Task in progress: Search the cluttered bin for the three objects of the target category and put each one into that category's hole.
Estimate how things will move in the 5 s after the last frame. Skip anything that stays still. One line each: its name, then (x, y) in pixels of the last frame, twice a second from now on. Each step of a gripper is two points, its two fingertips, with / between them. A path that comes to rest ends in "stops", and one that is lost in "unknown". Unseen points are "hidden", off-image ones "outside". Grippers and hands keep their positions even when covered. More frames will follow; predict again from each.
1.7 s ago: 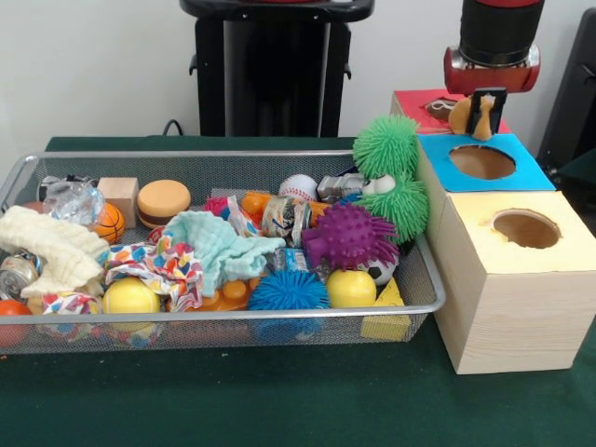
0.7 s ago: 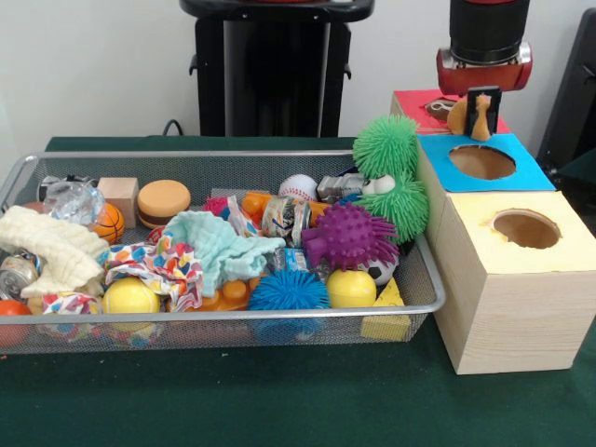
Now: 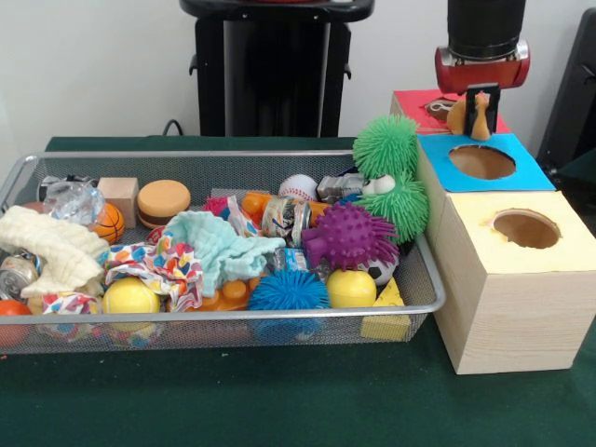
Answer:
small brown teddy bear: (468, 116) (458, 115) (443, 114) (428, 112) (418, 107) (412, 101) (416, 92) (426, 88) (432, 89) (435, 96) (437, 99)
green spiky ball with eyes: (386, 148) (386, 148) (384, 148) (382, 148) (379, 147) (377, 143) (373, 135) stops
gripper: (478, 137)/(475, 137) (475, 133)/(472, 133) (449, 131)/(446, 131) (437, 129)/(435, 129) (427, 124)/(425, 125) (421, 117)/(418, 117) (425, 104)/(422, 104) (439, 100)/(437, 99) (441, 104)/(438, 104) (441, 117)/(439, 117) (442, 124)/(439, 124)

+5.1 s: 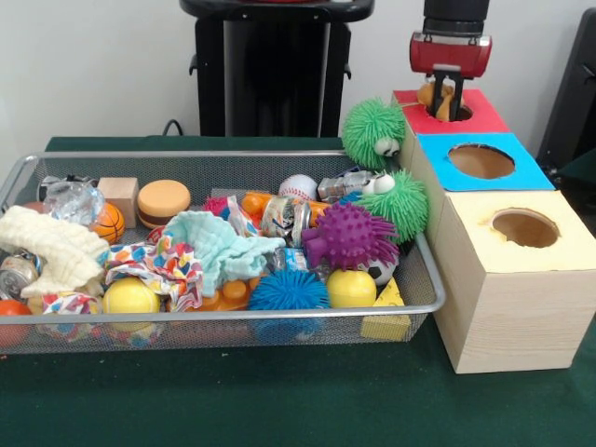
gripper: (442, 125)/(439, 124) (456, 141)/(430, 138) (456, 140)/(430, 138) (456, 140)/(430, 138) (444, 146)/(444, 146) (447, 145)/(447, 145) (436, 161)/(436, 161) (434, 160)/(434, 160) (435, 163)/(425, 161) stops

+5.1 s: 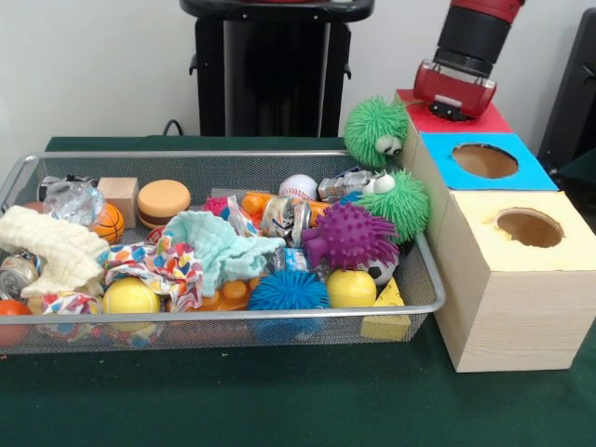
green spiky ball with eyes: (376, 131) (373, 129) (370, 129) (366, 131) (345, 129) (322, 122) hidden hidden hidden hidden hidden
gripper: (435, 156)/(425, 152) (423, 146)/(418, 143) (416, 145)/(416, 145) (415, 143)/(415, 143) (424, 102)/(424, 102) (396, 71)/(396, 71) (379, 66)/(379, 66) (376, 68)/(376, 68) (386, 73)/(386, 73) (407, 84)/(407, 84) (436, 124)/(436, 124)

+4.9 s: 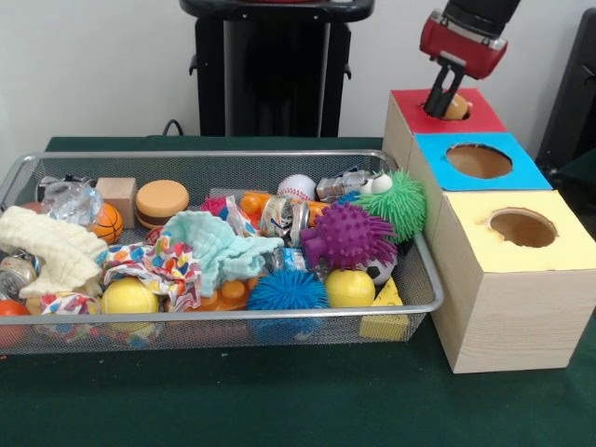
gripper: (430, 112)/(430, 112) (434, 151)/(434, 151) (418, 148)/(418, 148) (434, 102)/(434, 102) (437, 97)/(437, 97) (436, 100)/(434, 99) (440, 101)/(435, 99) (441, 101)/(436, 99) (447, 112)/(438, 109) (446, 148)/(432, 143) (444, 159)/(426, 153)

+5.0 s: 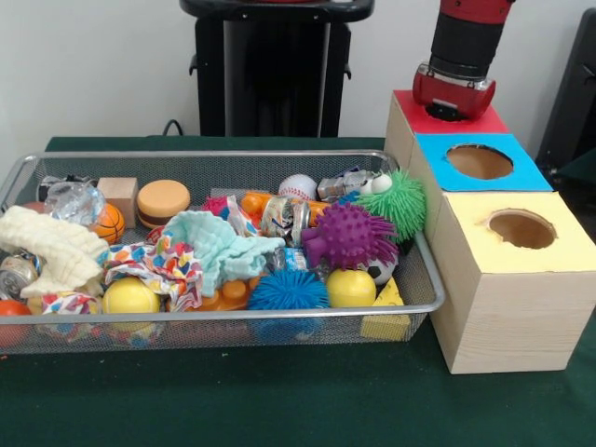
gripper: (445, 158)/(427, 152) (452, 131)/(431, 124) (462, 97)/(435, 87) (457, 95)/(430, 86) (372, 107)/(347, 96) (323, 114)/(298, 104) (309, 134)/(282, 126) (280, 146)/(253, 141) (277, 150)/(250, 147) (288, 158)/(260, 157) (290, 172)/(260, 171)

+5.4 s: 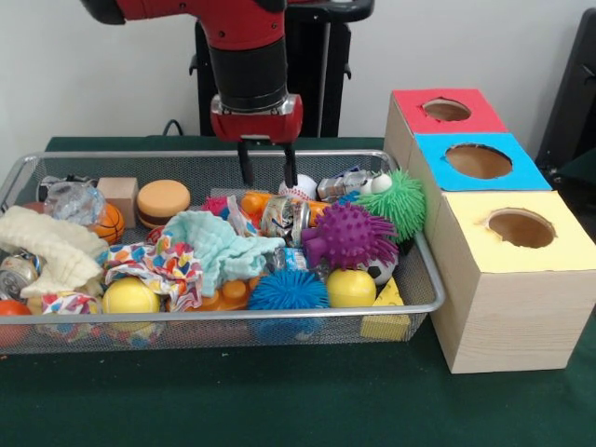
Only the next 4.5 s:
gripper: (280, 194)/(249, 194) (251, 214)/(219, 215) (202, 213)/(169, 214) (167, 210)/(133, 210) (137, 215)/(99, 215) (146, 237)/(102, 239) (161, 256)/(115, 258) (135, 272)/(91, 275) (89, 280)/(47, 284) (77, 291)/(38, 296)

